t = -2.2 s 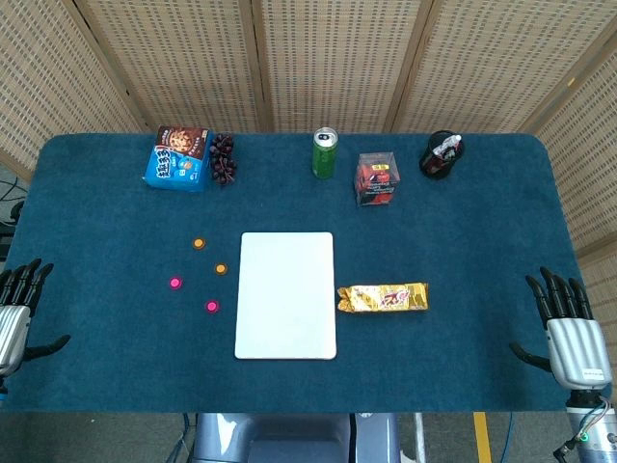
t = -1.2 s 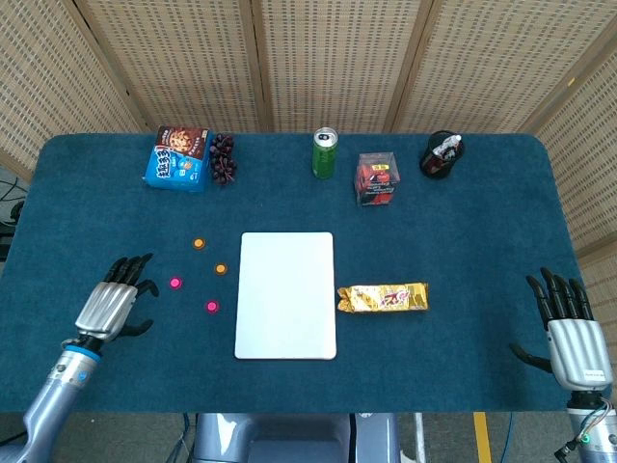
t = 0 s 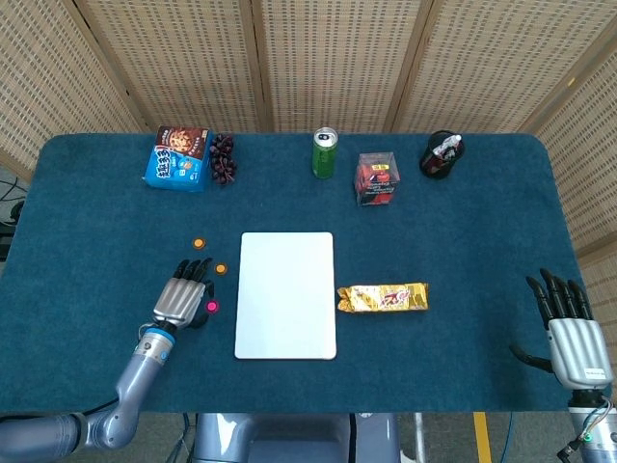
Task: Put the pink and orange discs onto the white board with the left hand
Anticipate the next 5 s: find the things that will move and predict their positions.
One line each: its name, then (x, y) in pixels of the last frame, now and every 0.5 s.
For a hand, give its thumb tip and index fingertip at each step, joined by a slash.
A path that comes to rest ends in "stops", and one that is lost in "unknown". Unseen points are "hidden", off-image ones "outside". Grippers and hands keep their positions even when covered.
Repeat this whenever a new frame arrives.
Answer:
pink disc: (212, 307) (212, 309) (238, 307) (261, 310) stops
orange disc: (221, 269) (221, 269) hidden (221, 269) (221, 269) (221, 269) (221, 270) (229, 272) (249, 278) (256, 284) (256, 284)
left robot hand: (207, 314)/(212, 298) (210, 316)/(213, 301) (235, 315)/(240, 299) (257, 317)/(267, 283) (225, 286)/(233, 256) (216, 278)/(220, 256) (220, 278)/(223, 261) (229, 280)/(233, 266) (249, 286)/(252, 271) (249, 292)/(253, 272) (206, 290)/(213, 262)

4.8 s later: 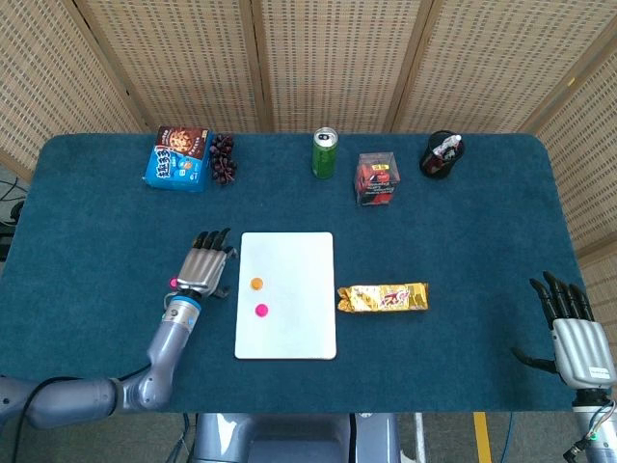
pink disc: (175, 283) (175, 283) (175, 283) (175, 283) (175, 285) (202, 286) (270, 300) (286, 304) stops
left robot hand: (228, 289)/(236, 258) (174, 290)/(177, 268) (168, 290)/(172, 270) (170, 292)/(172, 275) (173, 292)/(174, 278) (199, 293)/(200, 279) (265, 308)/(269, 293) (282, 310)/(284, 297) (279, 308)/(284, 290) (228, 259)/(232, 241) (210, 253)/(212, 235)

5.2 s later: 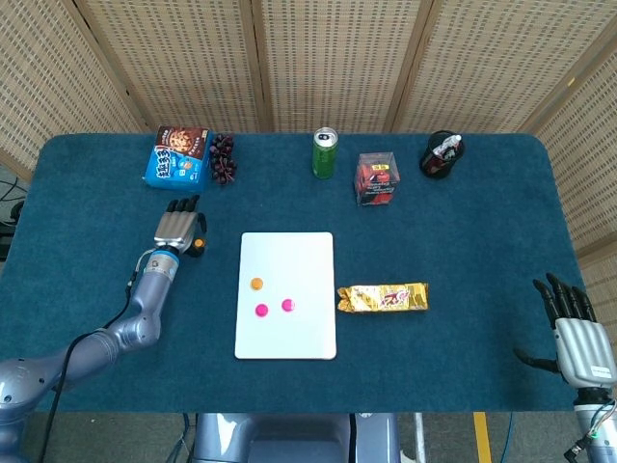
orange disc: (199, 243) (199, 243) (199, 243) (207, 244) (240, 252) (272, 269) (280, 278) stops
left robot hand: (202, 250)/(204, 232) (197, 251)/(199, 235) (199, 251)/(200, 236) (206, 252)/(208, 237) (239, 260)/(242, 246) (271, 277)/(274, 263) (279, 285)/(283, 271) (280, 286)/(283, 272) (281, 287)/(287, 263) (259, 285)/(270, 240) (224, 283)/(235, 213)

